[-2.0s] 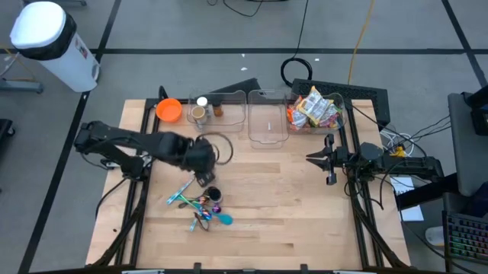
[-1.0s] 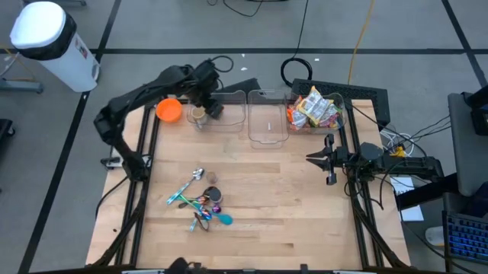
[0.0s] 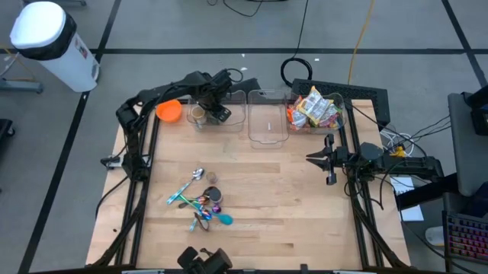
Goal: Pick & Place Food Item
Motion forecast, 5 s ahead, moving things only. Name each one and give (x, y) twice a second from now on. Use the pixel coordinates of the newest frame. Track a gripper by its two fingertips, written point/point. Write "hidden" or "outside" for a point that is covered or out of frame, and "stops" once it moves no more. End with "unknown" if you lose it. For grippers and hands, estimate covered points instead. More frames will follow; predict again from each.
robot's left gripper: (210, 110)/(217, 116) (210, 113)/(217, 118) (209, 112)/(219, 121) (205, 100)/(216, 108) (212, 111)/(220, 123) (216, 149)/(221, 166) (221, 161)/(226, 177) (227, 166)/(230, 177) (226, 191)/(226, 193) (226, 190)/(228, 201) (213, 181)/(219, 197)

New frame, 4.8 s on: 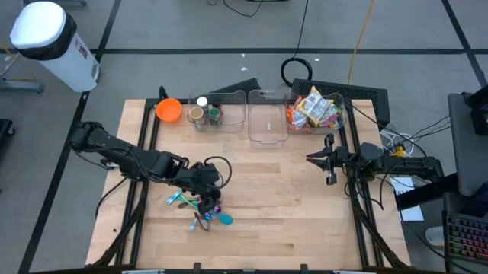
purple spice jar with dark lid: (216, 196) (216, 196) hidden hidden hidden hidden (228, 128) (228, 106) hidden hidden (226, 107)
robot's left gripper: (216, 185)/(221, 201) (213, 180)/(219, 196) (216, 186)/(220, 202) (216, 186)/(220, 202) (216, 189)/(219, 199) (219, 165)/(224, 174) (221, 112)/(227, 119) (219, 96)/(226, 101) (221, 100)/(228, 105) (220, 97)/(233, 106) (219, 89)/(232, 98)

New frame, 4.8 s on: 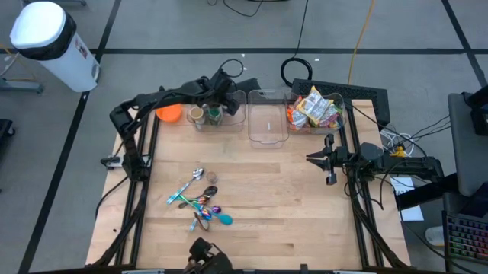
orange spice bottle: (202, 221) (202, 221) (202, 221) (202, 221) (202, 221) (202, 221) (202, 221) (202, 221) (202, 221) (213, 210) (232, 160)
robot's left gripper: (220, 95)/(233, 104) (219, 82)/(231, 91) (233, 118)/(239, 135) (227, 170)/(226, 190) (216, 178)/(214, 199) (201, 191)/(202, 210) (202, 205)/(199, 227) (204, 209)/(202, 230) (203, 216)/(202, 225) (209, 214)/(209, 215) (229, 155)/(229, 155)

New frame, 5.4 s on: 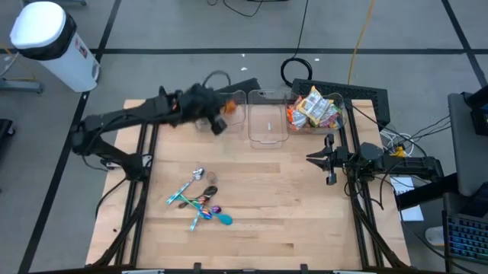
orange spice bottle: (227, 107) (228, 110) (224, 111) (224, 115) (221, 117) stops
robot's left gripper: (223, 105)/(223, 105) (221, 102)/(221, 102) (221, 108)/(222, 108) (219, 113)/(219, 113) (216, 115)/(217, 115) (215, 112)/(215, 112) (217, 115)/(219, 116) (217, 114)/(221, 117) (220, 114)/(227, 120) (210, 160)/(213, 168) (207, 169)/(215, 180)

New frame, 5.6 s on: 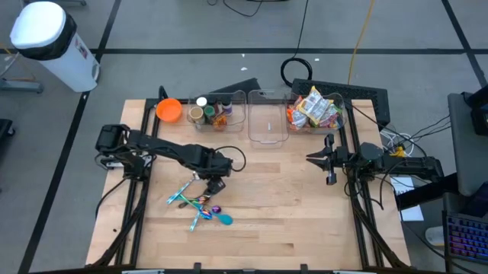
small clear shaker: hidden hidden (229, 126) (228, 99) hidden hidden hidden (232, 119) stops
robot's left gripper: (207, 171)/(213, 180) (211, 168)/(215, 174) (227, 116)/(233, 123) (222, 96)/(228, 101) (230, 109)/(236, 113) (230, 116)/(236, 121) (228, 116)/(236, 121) (230, 113)/(238, 120) (228, 99)/(236, 108) (230, 129)/(235, 144) (222, 145)/(227, 160)

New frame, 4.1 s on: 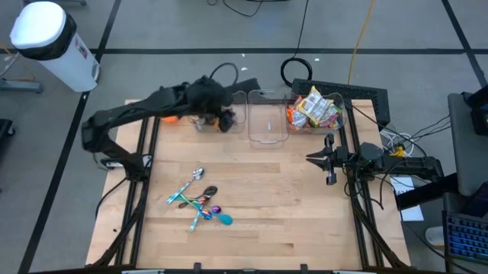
silver spoon with blue handle: (186, 186) (186, 186) (186, 186) (186, 186) (186, 186) (186, 186) (186, 186) (186, 186) (188, 187) (193, 183) (212, 169)
robot's left gripper: (228, 102)/(235, 113) (229, 132)/(234, 148) (223, 154)/(227, 169) (213, 164)/(214, 180) (210, 162)/(212, 177) (201, 175)/(203, 186) (189, 171)/(197, 179) (184, 179)/(192, 188) (188, 184)/(191, 187) (192, 182)/(193, 182) (214, 165)/(214, 165)

